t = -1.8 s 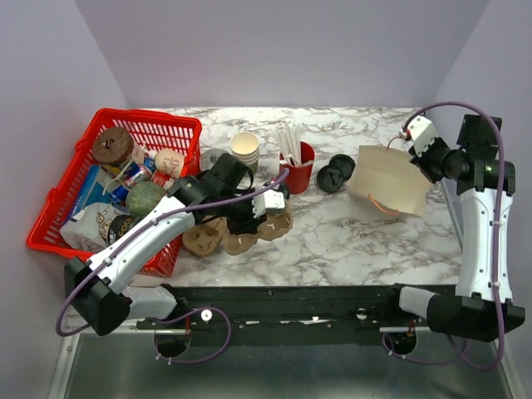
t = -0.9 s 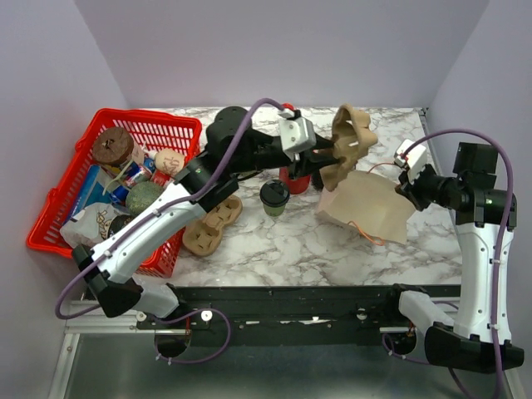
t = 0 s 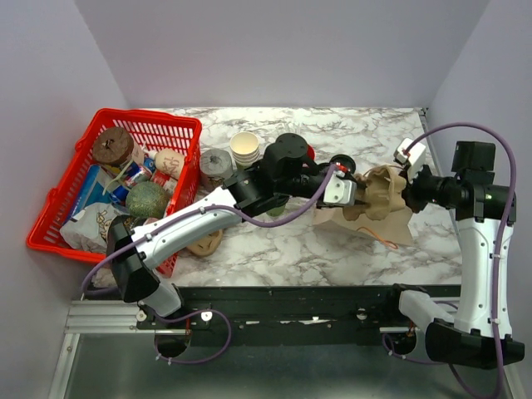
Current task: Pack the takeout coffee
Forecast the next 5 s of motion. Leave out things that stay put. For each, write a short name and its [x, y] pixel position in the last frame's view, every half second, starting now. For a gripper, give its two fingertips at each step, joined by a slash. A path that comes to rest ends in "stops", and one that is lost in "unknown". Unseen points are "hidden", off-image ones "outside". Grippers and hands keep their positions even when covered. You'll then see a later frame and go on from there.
brown pulp cup carrier: [376, 194] [367, 204] [362, 210] [359, 211] stops
robot's left gripper: [367, 191]/[366, 202] [359, 200]/[356, 210] [359, 204]/[354, 212] [351, 206]/[345, 213] [353, 202]/[347, 209] [349, 204]/[344, 211] [345, 204]/[340, 210] [343, 207]/[337, 213] [343, 210]/[338, 217] [343, 211]/[338, 218] [344, 204]/[334, 220]
robot's right gripper: [390, 193]/[390, 193] [392, 196]/[392, 196] [390, 201]/[390, 201] [392, 198]/[392, 198] [390, 198]/[390, 198] [388, 200]/[388, 200] [384, 203]/[384, 203] [381, 202]/[381, 202] [383, 200]/[383, 200] stops

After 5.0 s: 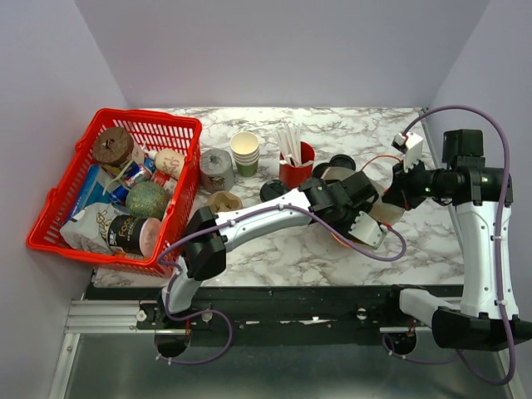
paper bag with orange handles: [359, 206] [357, 208] [362, 202] [362, 196] [362, 196] [364, 198] [369, 201] [368, 197] [368, 196] [369, 182] [370, 183]
brown pulp cup carrier: [358, 213] [354, 214] [354, 205] [359, 201] [360, 203] [362, 209] [364, 215] hidden hidden hidden hidden
robot's left gripper: [344, 204]/[334, 220] [348, 194]/[343, 217] [338, 177]/[336, 202] [326, 217]/[322, 233] [325, 236]/[323, 243] [345, 205]/[345, 205] [363, 184]/[362, 198] [341, 141]/[344, 164] [325, 157]/[329, 180] [319, 158]/[324, 180] [319, 160]/[325, 181]
robot's right gripper: [383, 198]/[383, 198] [384, 198]/[384, 198] [387, 197]/[387, 197] [387, 191]/[387, 191] [385, 194]/[385, 194] [389, 183]/[389, 183] [386, 191]/[406, 177] [395, 185]/[425, 164] [379, 206]/[390, 191] [391, 179]/[391, 179] [413, 150]/[413, 150]

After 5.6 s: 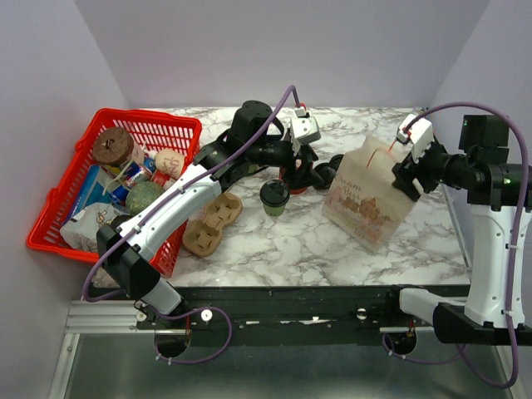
paper bag with orange handles: [371, 194] [370, 199] [371, 203] [373, 205] [375, 202] [382, 193] [380, 216] [372, 239] [371, 222] [379, 202] [391, 200]
brown pulp cup carrier: hidden hidden hidden hidden hidden [377, 203] [375, 215] [373, 229] [369, 218] [372, 209] hidden
robot's left gripper: [319, 160]/[324, 181] [318, 162]/[323, 183] [348, 166]/[348, 189] [376, 175]/[373, 196] [365, 185]/[362, 204] [329, 170]/[329, 192] [317, 177]/[319, 197] [315, 179]/[317, 200] [309, 175]/[313, 197] [279, 165]/[293, 188] [270, 174]/[288, 192]
robot's right gripper: [393, 184]/[412, 161] [391, 181]/[417, 151] [393, 169]/[417, 149] [401, 163]/[425, 143] [396, 186]/[407, 174] [408, 174]/[408, 174] [409, 192]/[409, 192] [400, 212]/[400, 212] [402, 197]/[402, 197] [412, 192]/[412, 192] [421, 183]/[421, 183]

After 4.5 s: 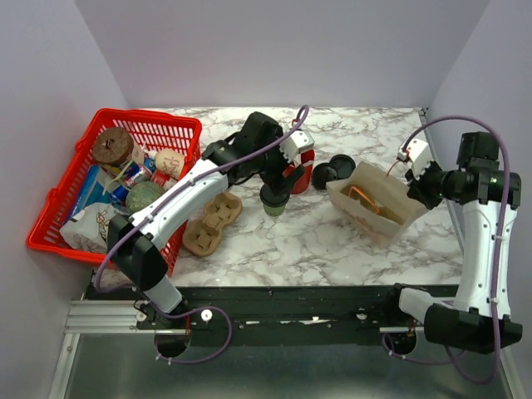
paper bag with orange handles: [377, 202] [391, 200] [389, 201] stops
green coffee cup with black lid: [274, 199] [274, 199] [274, 199] [274, 199] [274, 199] [274, 199] [274, 199] [274, 199] [271, 201] [273, 200] [311, 172]
robot's left gripper: [279, 165]/[293, 188] [270, 174]/[288, 192] [266, 179]/[284, 197] [266, 184]/[284, 201] [269, 184]/[286, 201] [269, 184]/[285, 200] [269, 184]/[285, 200] [269, 184]/[284, 199] [267, 186]/[281, 202] [265, 186]/[277, 205] [293, 147]/[302, 174]
robot's right gripper: [409, 193]/[409, 193] [421, 182]/[421, 182] [417, 187]/[417, 187] stops

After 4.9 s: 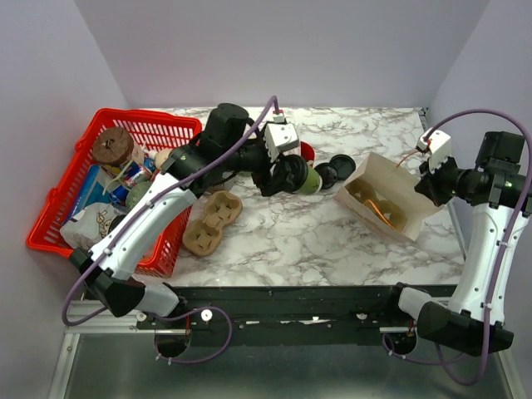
paper bag with orange handles: [387, 199] [383, 204] [382, 207] [383, 211] [381, 215] [378, 219] [374, 223] [370, 224] [364, 221] [361, 219] [358, 221]
brown pulp cup carrier: [376, 207] [372, 212] [372, 214] [373, 218] [373, 221] [370, 225] [368, 228] [365, 229] [361, 227] [359, 225] [357, 226]
green coffee cup with black lid: [300, 177] [357, 150] [372, 182] [385, 201] [384, 207] [379, 212] hidden hidden hidden hidden hidden
robot's left gripper: [286, 160]/[295, 185] [338, 132]/[343, 163] [356, 161]/[351, 195] [377, 180]/[366, 212] [383, 190]/[370, 220] [377, 194]/[365, 222] [367, 197]/[355, 224] [357, 205]/[343, 229] [357, 201]/[342, 224] [355, 200]/[339, 221] [346, 205]/[329, 225]
robot's right gripper: [416, 187]/[416, 187] [413, 188]/[413, 188] [412, 188]/[412, 188] [410, 194]/[410, 194] [407, 197]/[407, 197] [403, 200]/[403, 200] [403, 199]/[403, 199] [400, 211]/[400, 211] [391, 200]/[391, 200] [388, 198]/[388, 198] [381, 202]/[381, 202]

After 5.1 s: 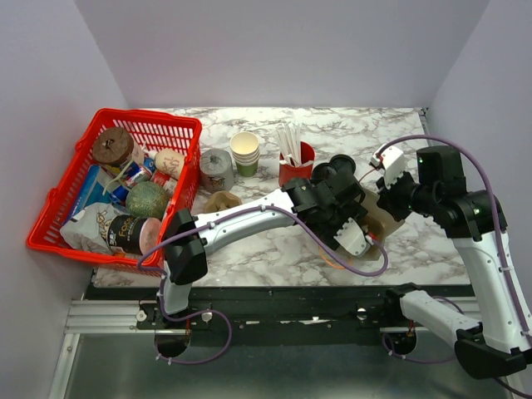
paper bag with orange handles: [357, 222] [353, 224] [349, 227] [348, 225] [346, 223] [346, 223] [347, 225] [349, 226] stops
robot's left gripper: [344, 207]/[327, 227] [342, 207]/[326, 228] [343, 208]/[328, 228] [341, 205]/[328, 226] [339, 197]/[328, 220] [343, 197]/[334, 220] stops
robot's right gripper: [379, 202]/[379, 202] [380, 197]/[380, 197] [370, 209]/[370, 209] [368, 213]/[368, 213] [367, 211]/[367, 211] [369, 211]/[369, 211] [372, 213]/[372, 213] [373, 211]/[373, 211] [372, 209]/[372, 209] stops

